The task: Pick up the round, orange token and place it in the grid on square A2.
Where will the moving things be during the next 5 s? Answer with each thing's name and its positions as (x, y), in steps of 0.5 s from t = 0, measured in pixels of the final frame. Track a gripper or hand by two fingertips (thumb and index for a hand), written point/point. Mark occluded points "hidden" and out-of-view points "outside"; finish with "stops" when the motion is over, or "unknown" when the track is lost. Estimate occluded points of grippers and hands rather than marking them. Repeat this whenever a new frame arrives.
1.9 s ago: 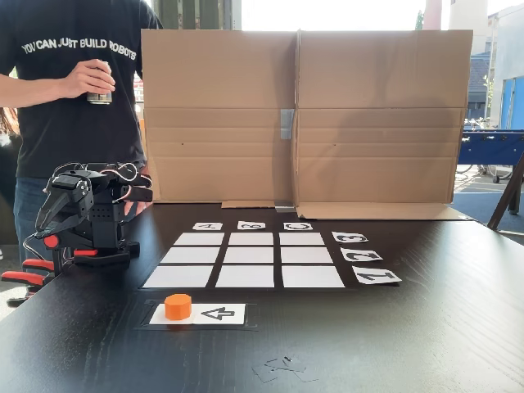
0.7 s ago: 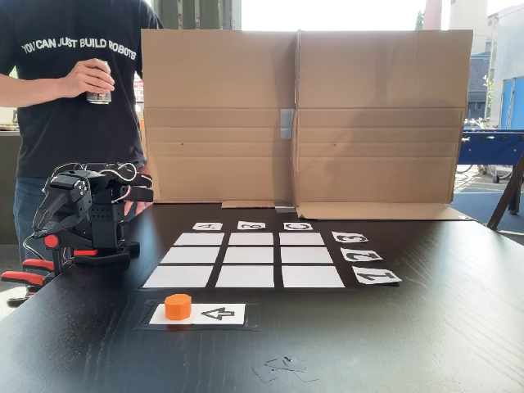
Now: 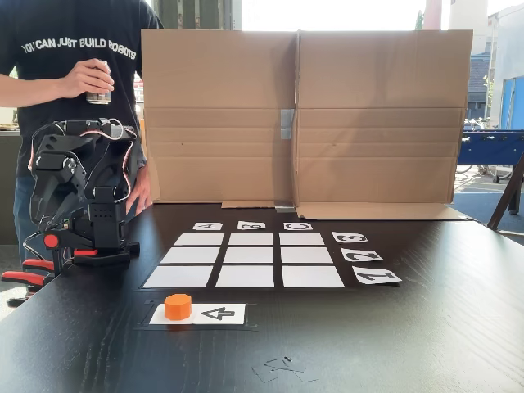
orange token: (178, 307) (178, 307) (178, 307) (178, 307) (178, 307) (178, 307) (178, 307) (178, 307) (178, 307) (175, 304) (163, 290)
gripper: (40, 231)/(36, 226) (37, 221)/(14, 204) (68, 204)/(54, 181) (114, 235)/(114, 227) (142, 254)/(150, 255) (156, 271)/(169, 279) (162, 285)/(177, 300) (163, 294)/(181, 312) (164, 302)/(187, 319) (163, 309)/(179, 317) (159, 312)/(168, 316)

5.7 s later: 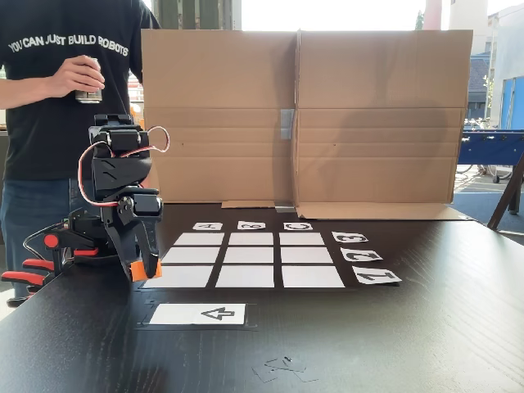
orange token: (146, 269) (156, 230) (189, 201) (192, 201) (191, 209) (186, 228) (183, 241) (183, 248) stops
drink can: (88, 80) (93, 81) (96, 84) (97, 82) (99, 82) (102, 83) (103, 85) (101, 85) (101, 85) (103, 85) (106, 85)
human hand on the left: (93, 64)/(100, 69) (97, 65)/(104, 70) (100, 68)/(108, 73) (101, 66)/(109, 71) (103, 66)/(111, 71) (106, 67)/(114, 73) (108, 70)/(115, 75) (106, 70)/(114, 75) (105, 70)/(114, 75) (107, 70)/(116, 75) (110, 69)/(119, 75)
gripper: (137, 280)/(147, 278) (147, 241)/(161, 237) (181, 213)/(194, 208) (193, 206)/(204, 202) (185, 222)/(194, 218) (182, 238)/(190, 235) (179, 251)/(186, 247) (177, 254)/(185, 250) (176, 250)/(207, 236) (175, 246)/(219, 230) (168, 224)/(228, 199)

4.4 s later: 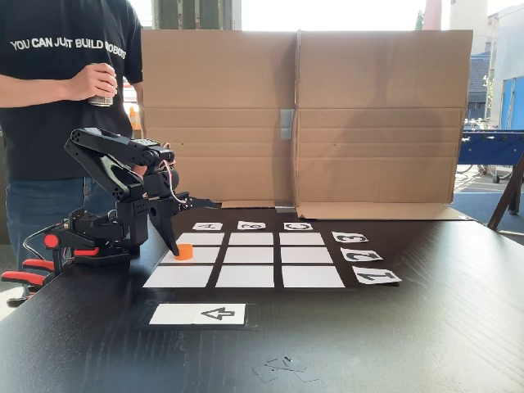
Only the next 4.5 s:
drink can: (102, 85) (106, 85) (105, 84) (104, 84) (102, 84) (95, 84) (87, 84) (93, 84) (108, 85) (117, 86)
human hand on the left: (106, 70)/(115, 75) (111, 70)/(120, 75) (110, 69)/(118, 75) (108, 69)/(117, 74) (107, 69)/(115, 74) (100, 68)/(108, 73) (93, 67)/(101, 73) (98, 67)/(106, 73) (113, 69)/(121, 74) (122, 70)/(130, 77)
human hand on the right: (131, 206)/(142, 210) (129, 209)/(140, 213) (129, 210)/(139, 213) (129, 210)/(137, 214) (128, 210)/(134, 215) (126, 212)/(133, 217) (125, 214)/(131, 219) (126, 214)/(133, 218) (128, 212)/(136, 215) (129, 210)/(138, 213)
gripper: (174, 247)/(214, 232) (171, 228)/(230, 207) (126, 181)/(153, 120) (24, 153)/(23, 149) (26, 206)/(25, 206) (33, 241)/(33, 241) stops

